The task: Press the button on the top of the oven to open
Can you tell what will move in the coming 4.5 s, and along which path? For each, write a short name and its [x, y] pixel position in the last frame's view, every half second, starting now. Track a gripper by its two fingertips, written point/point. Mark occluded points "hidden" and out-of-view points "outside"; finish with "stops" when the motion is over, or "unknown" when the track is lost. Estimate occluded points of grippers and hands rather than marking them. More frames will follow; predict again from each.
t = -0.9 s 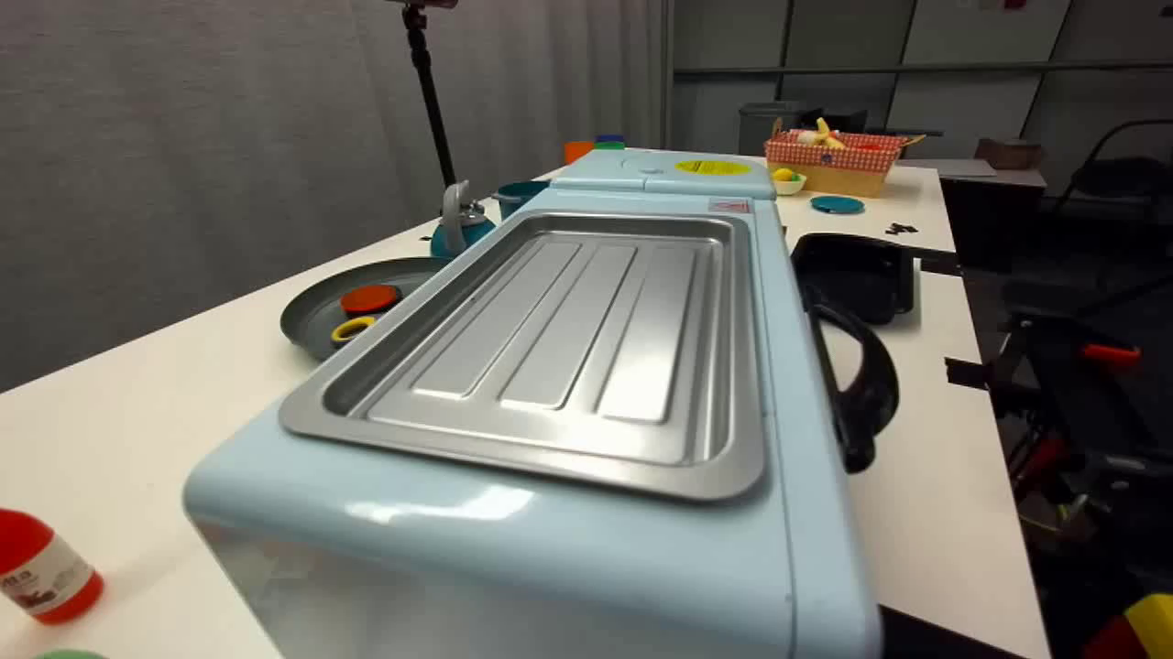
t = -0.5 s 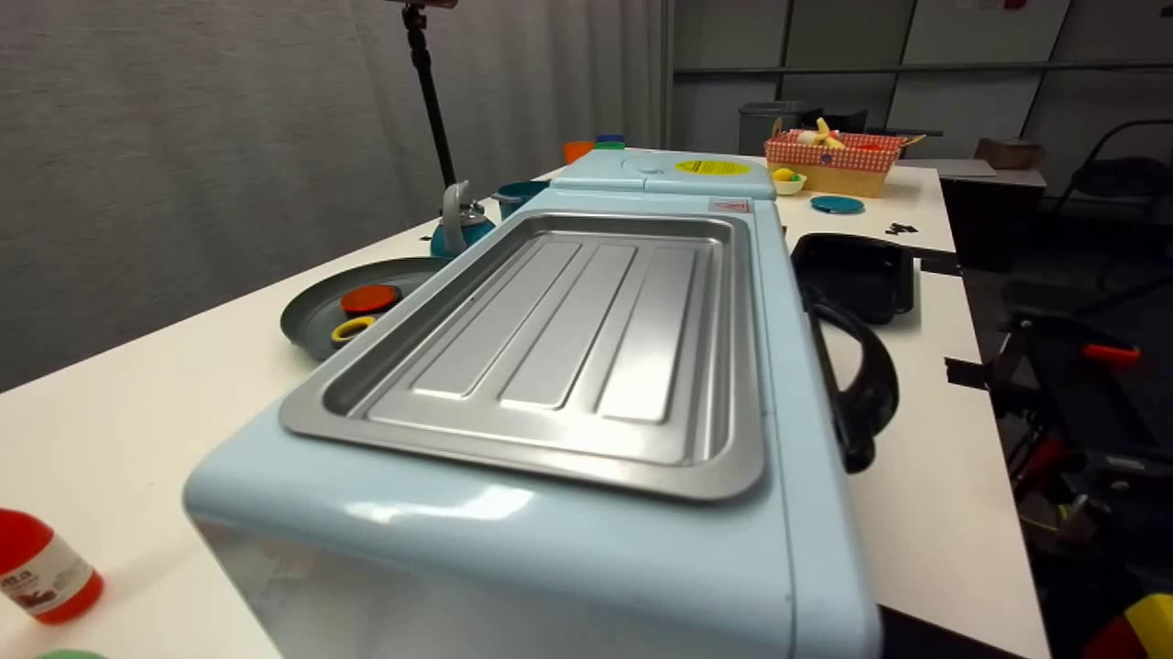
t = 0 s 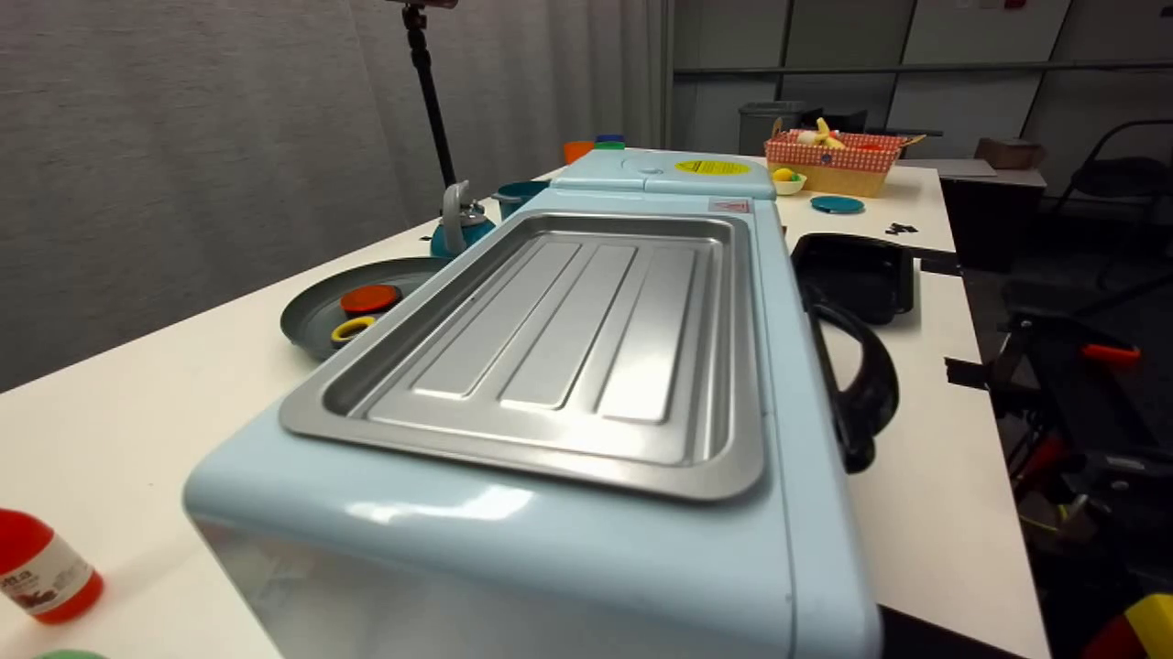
gripper: outside outside outside outside outside/[839, 6] [766, 15]/[753, 32] [718, 56]/[697, 74] [700, 96]/[688, 109] [659, 125]/[658, 125] [645, 142]/[644, 142]

